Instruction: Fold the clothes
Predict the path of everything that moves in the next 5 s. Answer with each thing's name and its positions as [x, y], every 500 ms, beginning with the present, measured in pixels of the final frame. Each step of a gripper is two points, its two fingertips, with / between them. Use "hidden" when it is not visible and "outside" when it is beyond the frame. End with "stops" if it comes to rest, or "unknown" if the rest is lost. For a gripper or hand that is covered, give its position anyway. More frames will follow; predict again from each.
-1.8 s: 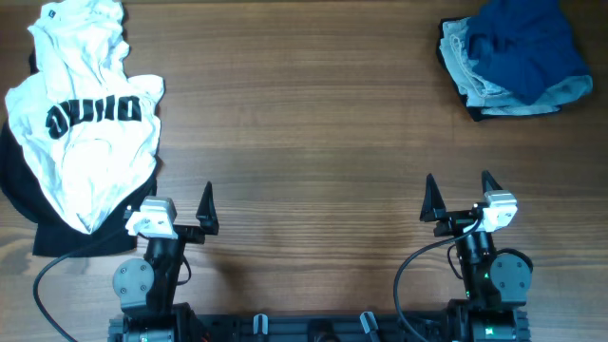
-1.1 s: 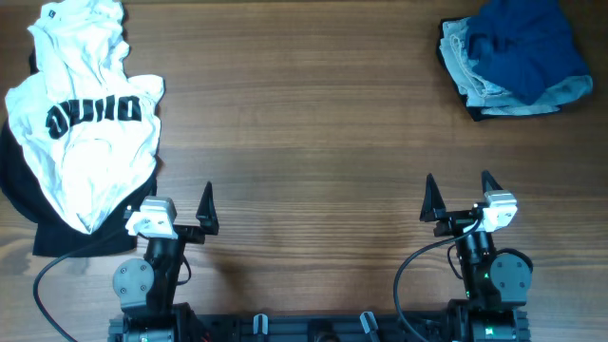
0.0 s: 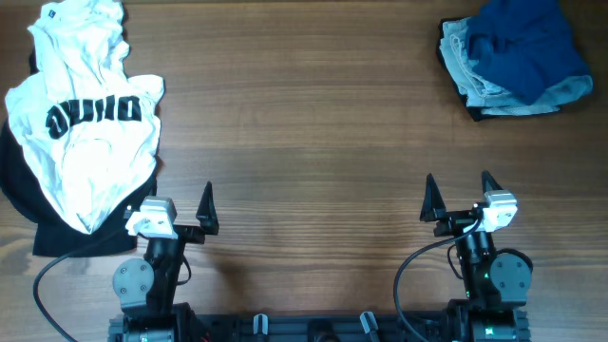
black garment: [74, 163] [74, 163] [74, 163] [74, 163] [74, 163] [74, 163] [74, 163] [74, 163] [74, 163] [80, 159] [95, 149]
robot's left gripper: [157, 179]/[207, 183] [156, 178]/[207, 182] [165, 178]/[214, 184] [157, 146]/[205, 145] [156, 110]/[201, 103] [137, 124]/[178, 110] [130, 150]/[151, 143] [140, 163]/[159, 157] [150, 164]/[159, 161] [151, 153]/[151, 153] [136, 107]/[136, 107]
robot's right gripper: [429, 180]/[481, 175] [431, 180]/[482, 175] [431, 175]/[484, 168] [420, 136]/[469, 127] [408, 112]/[451, 111] [405, 109]/[443, 116] [404, 111]/[442, 118] [401, 118]/[436, 127] stops

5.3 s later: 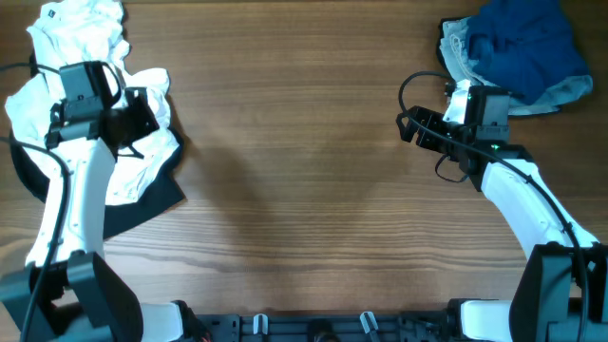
white t-shirt with black lettering: [91, 111] [91, 111] [91, 111] [91, 111] [91, 111] [91, 111] [88, 102] [92, 89] [138, 74] [228, 80] [255, 87]
robot's left gripper: [141, 124]/[148, 121] [157, 163]/[173, 156] [150, 161]/[168, 154] [147, 158]/[164, 153] [152, 156]/[161, 154] [154, 161]/[164, 158] [157, 156]/[157, 156] [186, 86]/[186, 86] [298, 44]/[298, 44] [413, 83]/[413, 83] [377, 75]/[421, 89]
robot's right gripper: [401, 118]/[435, 128] [401, 118]/[435, 128] [400, 118]/[435, 128] [400, 118]/[435, 128] [400, 119]/[435, 130] [400, 119]/[435, 130] [400, 119]/[435, 130] [409, 116]/[438, 128] [425, 113]/[450, 130] [440, 111]/[462, 130] [453, 111]/[472, 131]

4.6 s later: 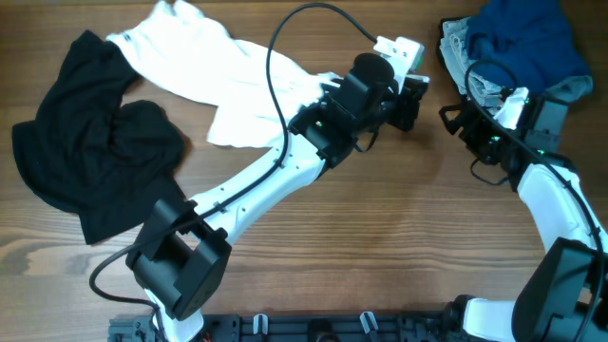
robot's left gripper: [425, 85]/[427, 86] [327, 74]/[372, 80] [167, 127]/[209, 106] [127, 161]/[164, 136] [75, 193]/[110, 162] [78, 152]/[111, 120] [111, 115]/[150, 88] [148, 99]/[190, 79] [173, 102]/[214, 85] [111, 105]/[148, 77] [74, 129]/[106, 94]
robot's right gripper: [446, 111]/[467, 131] [450, 111]/[468, 129] [396, 123]/[419, 130] [377, 127]/[405, 131] [383, 126]/[412, 131] [379, 126]/[406, 130] [360, 144]/[386, 146] [367, 100]/[394, 103] [383, 66]/[411, 72] [261, 98]/[293, 75] [219, 138]/[243, 108]

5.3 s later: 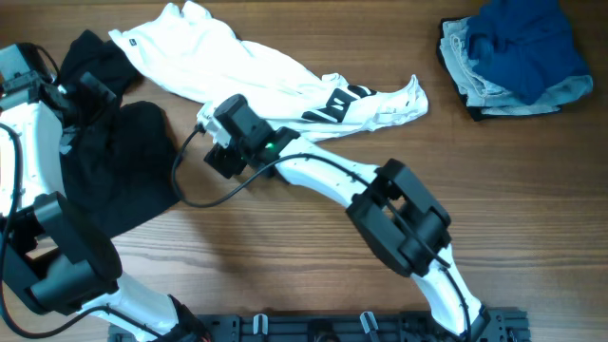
white t-shirt with black lettering: [258, 86] [258, 86] [258, 86] [260, 84] [266, 81] [302, 86] [323, 92] [334, 97] stops
robot's left gripper: [77, 132]/[109, 98] [80, 137]/[112, 103] [80, 138]/[112, 103] [81, 138]/[113, 104] [82, 140]/[114, 106] [117, 124]/[155, 99] [166, 109]/[207, 93] [201, 99]/[236, 85] [199, 94]/[231, 81] [201, 90]/[223, 81] [209, 94]/[209, 94]
robot's right gripper: [209, 158]/[229, 129] [216, 147]/[223, 136] [219, 139]/[224, 132] [226, 135]/[226, 135] [294, 98]/[294, 98] [422, 89]/[422, 88] [475, 89]/[475, 89] [480, 87]/[480, 87] [477, 84]/[477, 84] [477, 80]/[478, 81] [478, 78]/[478, 78]

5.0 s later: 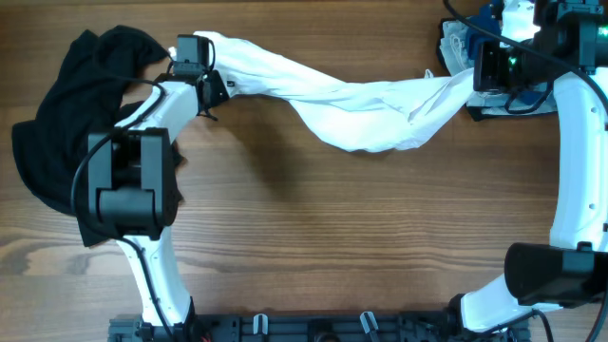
white t-shirt with black lettering: [334, 98] [331, 97] [271, 106] [211, 116] [168, 139] [169, 143] [169, 143] [167, 145] [181, 142] [261, 119] [275, 131]
robot's left gripper: [208, 94]/[208, 94] [163, 48]/[163, 48] [93, 5]/[93, 5] [23, 7]/[23, 7] [68, 8]/[68, 8] [78, 7]/[78, 7] [48, 15]/[49, 15] [41, 20]/[42, 20] [46, 38]/[47, 38] [120, 51]/[120, 51] [185, 83]/[185, 83]
robot's right gripper: [478, 78]/[478, 78] [475, 63]/[476, 63] [582, 35]/[582, 35] outside [517, 65]/[554, 64] [349, 63]/[374, 58] [252, 135]/[285, 130] [239, 154]/[270, 153] [289, 132]/[289, 132] [410, 50]/[411, 50] [410, 57]/[419, 60]

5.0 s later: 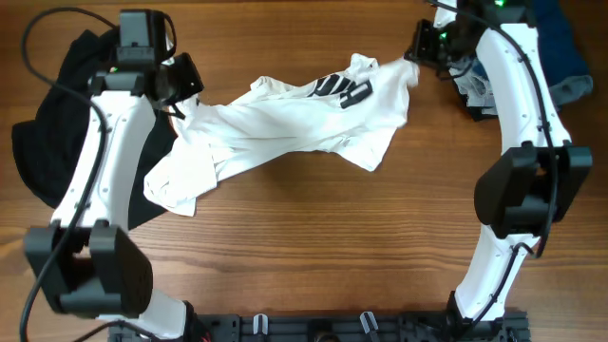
white t-shirt with black lettering: [275, 131] [277, 131] [277, 131] [277, 131] [278, 131] [284, 134] [306, 148] [329, 162] [334, 190] [291, 241] [313, 171]
robot's left gripper: [185, 83]/[185, 83] [185, 75]/[185, 75] [183, 74]/[183, 74] [182, 73]/[183, 73] [182, 73]/[183, 73] [175, 63]/[175, 63] [120, 22]/[121, 22] [36, 20]/[36, 20] outside outside [29, 57]/[29, 57]
robot's right gripper: [410, 57]/[419, 60] [398, 100]/[419, 104] [364, 142]/[385, 144] [359, 157]/[386, 160] [368, 150]/[369, 150] [399, 131]/[399, 131] [516, 89]/[516, 89] outside outside outside outside

